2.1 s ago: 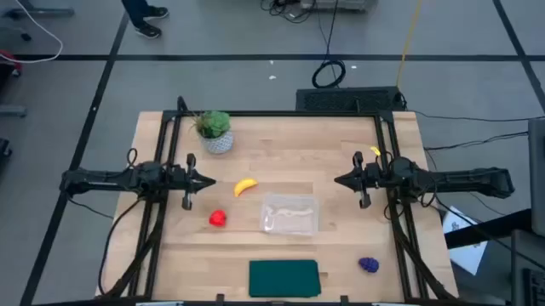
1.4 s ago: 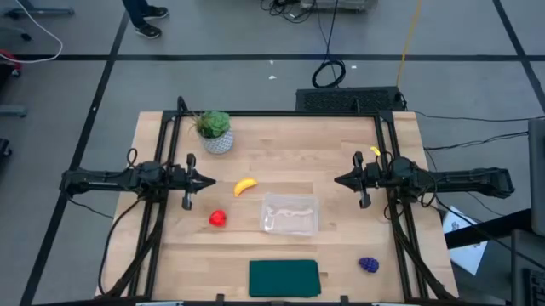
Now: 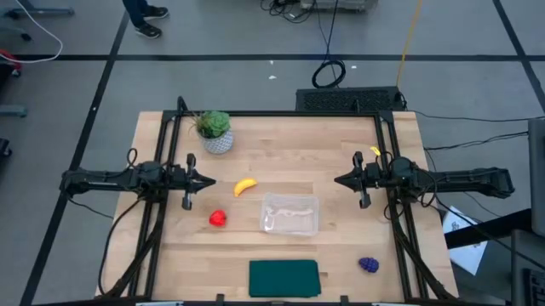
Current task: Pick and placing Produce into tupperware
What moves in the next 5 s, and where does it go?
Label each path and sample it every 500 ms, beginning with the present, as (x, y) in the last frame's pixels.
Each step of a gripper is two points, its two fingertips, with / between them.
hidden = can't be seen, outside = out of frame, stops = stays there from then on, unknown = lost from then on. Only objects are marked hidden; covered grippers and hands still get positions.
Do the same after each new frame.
robot's left gripper: (216, 181)/(216, 183) (216, 181)/(216, 183) (216, 181)/(216, 183) (216, 181)/(216, 183) (216, 181)/(216, 183) (215, 178)/(215, 180) (215, 177)/(215, 178) (214, 175)/(214, 177) (212, 167)/(212, 169) (230, 164)/(230, 165) (236, 155)/(236, 157)

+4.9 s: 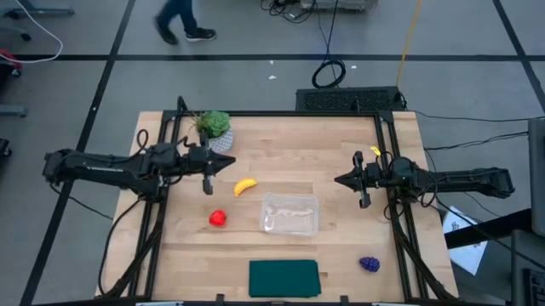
robot's left gripper: (236, 158)/(236, 159) (238, 155)/(238, 156) (241, 147)/(242, 148) (240, 140)/(241, 141) (242, 143)/(243, 144) (241, 148)/(241, 150) (238, 153)/(239, 155) (237, 156)/(237, 157) (241, 159)/(241, 160) stops

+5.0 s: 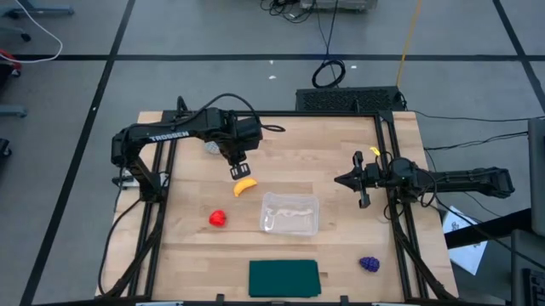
robot's left gripper: (241, 160)/(241, 160) (241, 159)/(241, 162) (240, 156)/(243, 165) (239, 156)/(243, 167) (241, 160)/(245, 173) (237, 162)/(243, 175) (243, 165)/(247, 178) (240, 171)/(245, 184) stops

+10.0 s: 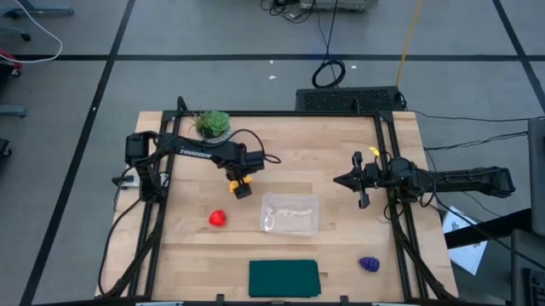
yellow toy banana: (239, 182) (239, 181) (239, 181) (238, 180) (238, 178) (239, 177) (237, 176) (236, 171) (234, 167) (238, 166) (238, 164)
robot's left gripper: (236, 172)/(242, 189) (237, 172)/(243, 188) (238, 174)/(242, 184) (239, 176)/(241, 182) (238, 173)/(240, 180) (239, 172)/(241, 179) (238, 171)/(240, 178) (236, 165)/(239, 173) (233, 164)/(236, 171) (239, 162)/(241, 170) (240, 160)/(241, 168)

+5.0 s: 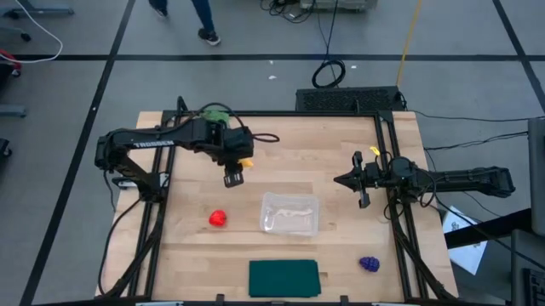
yellow toy banana: (238, 164) (234, 163) (226, 158) (217, 159) (220, 164) (231, 172) (241, 179) (257, 183) (271, 183) (280, 178) (281, 171)
robot's left gripper: (240, 160)/(241, 168) (237, 157)/(238, 166) (233, 152)/(233, 162) (227, 152)/(226, 162) (222, 158)/(221, 168) (231, 166)/(230, 175) (248, 174)/(246, 183) (266, 178)/(263, 188) (282, 175)/(279, 185) (289, 172)/(286, 182) (287, 166)/(285, 176)

